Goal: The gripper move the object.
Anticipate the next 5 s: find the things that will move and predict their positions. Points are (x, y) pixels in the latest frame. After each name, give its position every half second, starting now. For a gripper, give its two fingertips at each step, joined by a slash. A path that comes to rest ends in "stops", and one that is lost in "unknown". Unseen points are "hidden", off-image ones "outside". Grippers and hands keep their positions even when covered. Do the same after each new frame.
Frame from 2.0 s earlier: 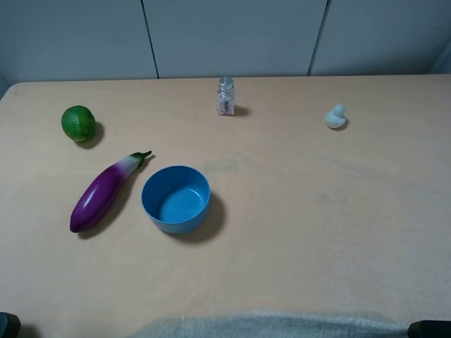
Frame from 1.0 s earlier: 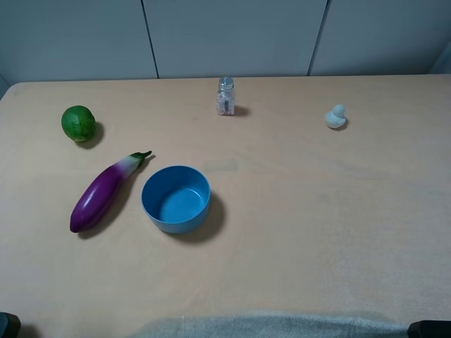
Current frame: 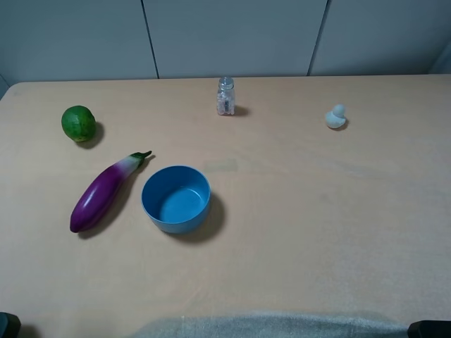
black robot gripper: outside outside (0, 149)/(25, 158) (14, 160)/(54, 170) (50, 179)/(94, 190) (72, 188)/(114, 199) (80, 189)/(120, 200) (85, 192)/(125, 204) (89, 191)/(127, 203) (93, 191)/(124, 201) (96, 186)/(123, 195)

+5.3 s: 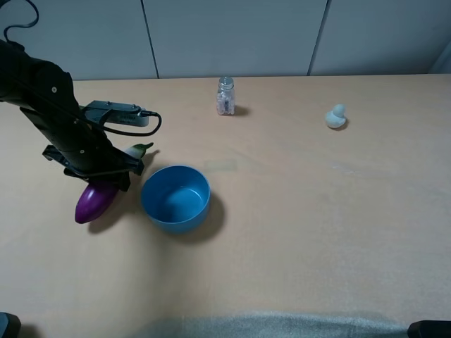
purple eggplant: (110, 182) (120, 126) (127, 74) (116, 47) (96, 66) (106, 93) (115, 106) (117, 113) (119, 119) stops
black robot gripper: (97, 182)/(125, 191) (108, 126)/(137, 134) (114, 76)/(145, 82) (103, 52)/(134, 57) (85, 70)/(114, 73) (95, 98)/(120, 100) (106, 109)/(129, 110) (108, 115)/(131, 116) (111, 121)/(133, 122) stops

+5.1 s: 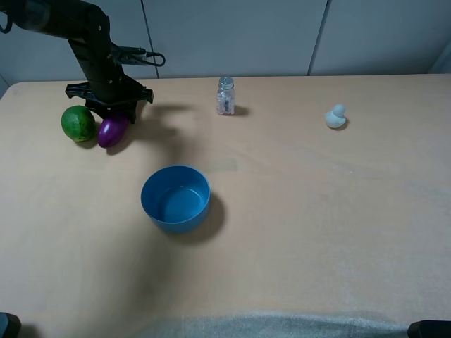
black robot gripper: (111, 122)/(133, 123) (111, 122)/(133, 123) (109, 122)/(134, 123) (107, 122)/(135, 123) (104, 111)/(134, 112) (95, 72)/(128, 73) (81, 38)/(121, 41) outside outside outside outside

